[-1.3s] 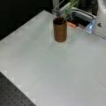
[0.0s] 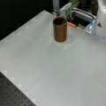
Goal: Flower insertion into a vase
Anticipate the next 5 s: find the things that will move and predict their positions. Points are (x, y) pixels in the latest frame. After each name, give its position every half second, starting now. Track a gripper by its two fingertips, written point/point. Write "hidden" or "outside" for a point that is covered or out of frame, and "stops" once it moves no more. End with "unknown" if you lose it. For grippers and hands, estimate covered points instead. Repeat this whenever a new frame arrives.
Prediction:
green-stemmed flower: (67, 5) (67, 6) (67, 6) (67, 6) (66, 8) (65, 10) (65, 13) (66, 15) (68, 14) (69, 12) (71, 11)
gripper: outside outside outside outside outside (67, 1)/(68, 1) (64, 14)/(65, 14) (62, 14)/(63, 14) (59, 13)/(66, 15) (54, 10)/(66, 14) (52, 9)/(64, 13)

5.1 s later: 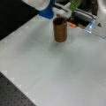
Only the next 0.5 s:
gripper: (53, 9)/(65, 14) (57, 15)/(70, 20)

